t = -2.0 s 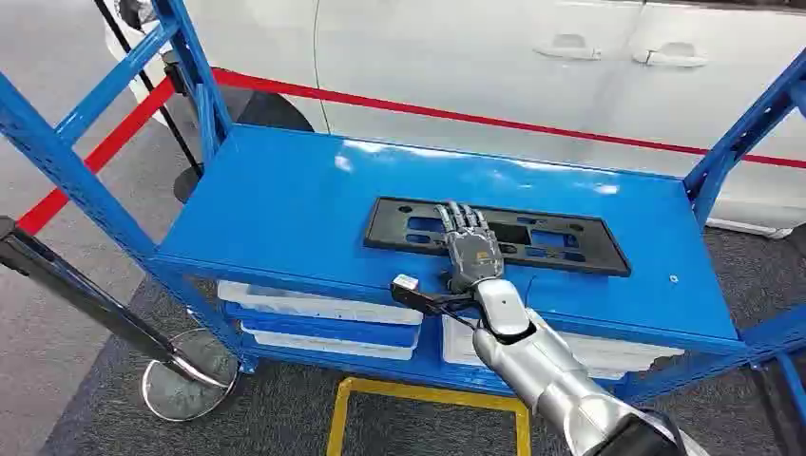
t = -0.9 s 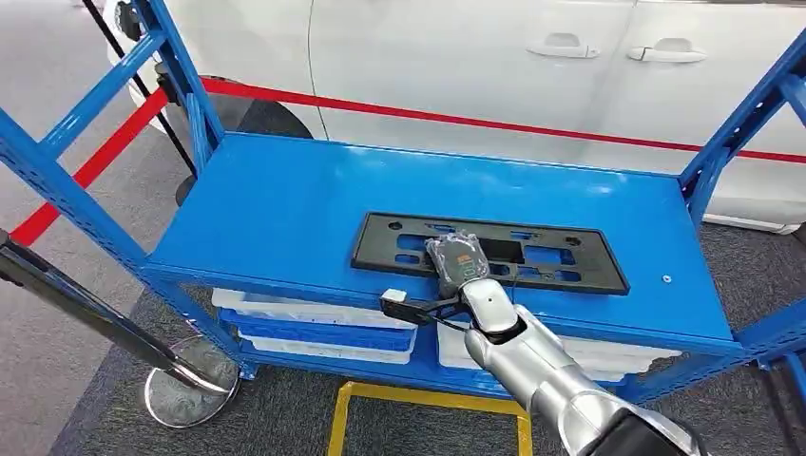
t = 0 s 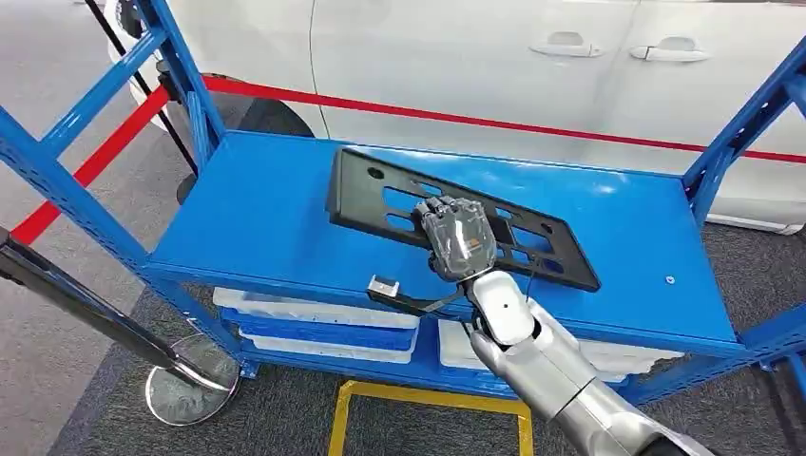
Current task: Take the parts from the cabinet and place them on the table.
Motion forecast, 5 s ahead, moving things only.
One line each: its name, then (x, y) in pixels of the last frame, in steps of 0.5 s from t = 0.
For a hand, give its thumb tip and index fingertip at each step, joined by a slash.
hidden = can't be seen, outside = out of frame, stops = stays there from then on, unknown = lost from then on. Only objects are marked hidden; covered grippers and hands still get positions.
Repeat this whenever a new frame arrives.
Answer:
black plastic license plate holder: (456, 219) (447, 205) (443, 196) (442, 201) (438, 202) (427, 198) (429, 201) (411, 208) (389, 223) (375, 235) (369, 240)
five-fingered robot hand: (431, 241)/(418, 208) (435, 236)/(421, 202) (435, 232)/(421, 199) (434, 237)/(421, 203) (433, 239)/(419, 204) (427, 240)/(414, 206) (426, 242)/(411, 209) (415, 249)/(400, 217) (395, 260)/(380, 229) (382, 269)/(365, 240) (377, 272)/(358, 243)

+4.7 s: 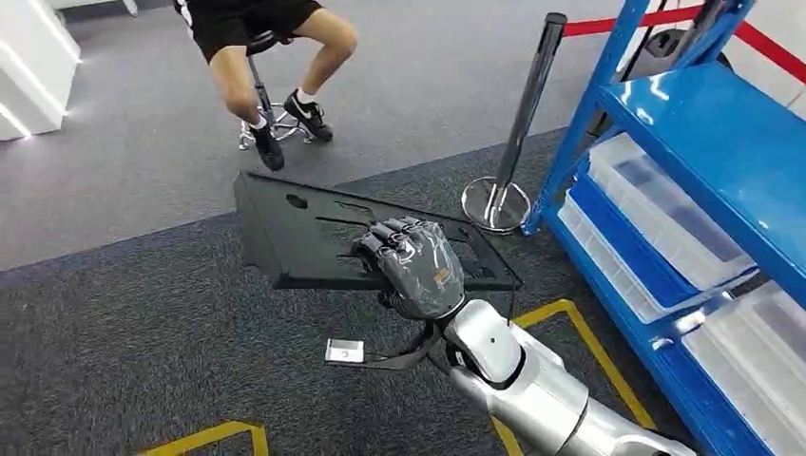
black plastic license plate holder: (371, 239) (367, 240) (363, 240) (359, 240) (357, 240) (334, 247) (296, 261) (258, 275) (287, 243) (316, 211) (345, 157)
five-fingered robot hand: (379, 272)/(360, 243) (375, 272)/(356, 243) (372, 271)/(352, 242) (369, 271)/(349, 242) (368, 271)/(347, 242) (347, 277)/(323, 247) (312, 288)/(285, 257) (277, 299)/(247, 266) (288, 267)/(259, 235) (298, 235)/(272, 205) (311, 178)/(285, 148)
human hand on the right: outside outside outside (72, 44)/(67, 53) (168, 14)/(162, 21) outside outside outside outside (656, 53)/(655, 69) (686, 66)/(684, 84)

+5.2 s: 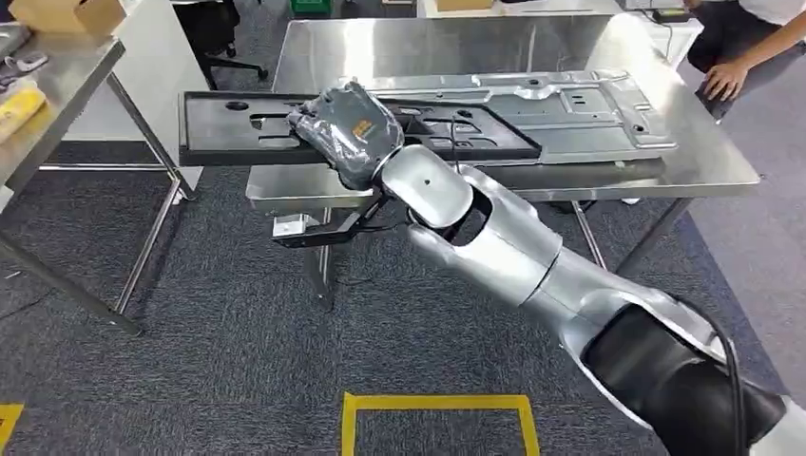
black plastic license plate holder: (356, 130) (397, 57) (405, 42) (421, 108) (442, 177) (459, 209) (462, 215) (463, 218) (455, 216) (451, 201) (454, 179)
five-fingered robot hand: (316, 149)/(291, 118) (353, 73)/(324, 30) (363, 53)/(334, 10) (374, 116)/(351, 82) (391, 184)/(373, 158) (410, 227)/(395, 205) (398, 235)/(384, 187) (340, 240)/(327, 162) (319, 261)/(308, 181) (322, 276)/(311, 198) (331, 286)/(319, 209)
human hand on the left: outside outside (753, 13)/(735, 21) (758, 9)/(740, 19) (760, 8)/(743, 18) (758, 8)/(741, 19) (758, 8)/(740, 19) (749, 7)/(731, 13) (720, 11)/(702, 8) (712, 9)/(693, 5) outside
human hand on the right: (705, 76)/(703, 93) (714, 91)/(712, 107) (743, 121)/(740, 139) (751, 122)/(748, 142) (754, 124)/(752, 144) (753, 126)/(751, 145) (753, 126)/(751, 145) (754, 127)/(751, 147) (748, 128)/(746, 148) (745, 122)/(742, 142) (750, 116)/(746, 134)

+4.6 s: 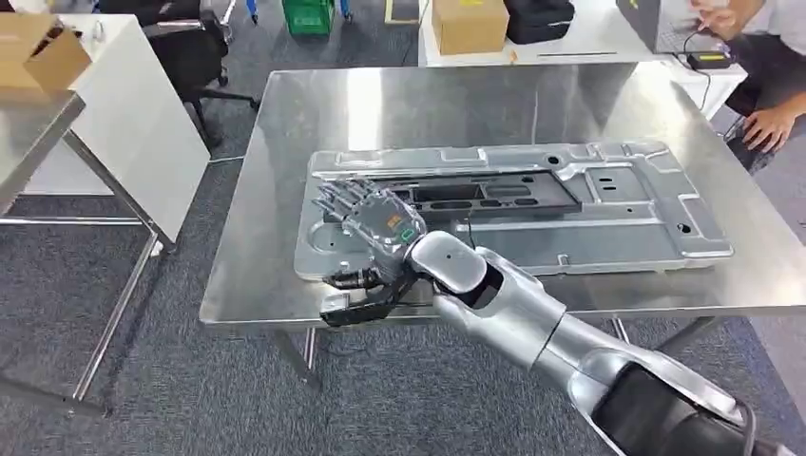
black plastic license plate holder: (451, 198) (455, 174) (458, 151) (462, 127) (526, 121) (580, 124) (633, 128) (687, 130) (746, 140) (783, 152) hidden
five-fingered robot hand: (324, 278)/(312, 200) (333, 288)/(320, 212) (343, 298)/(328, 223) (353, 307)/(336, 234) (417, 322)/(408, 258) (441, 361)/(444, 307) (465, 400)/(480, 355) (485, 435)/(504, 400) (489, 454)/(504, 426) (486, 454)/(500, 431) (492, 454)/(506, 433)
human hand on the right: (744, 121)/(742, 140) (751, 114)/(748, 133) (758, 107)/(754, 126) (764, 101)/(759, 118) outside outside outside outside outside outside outside

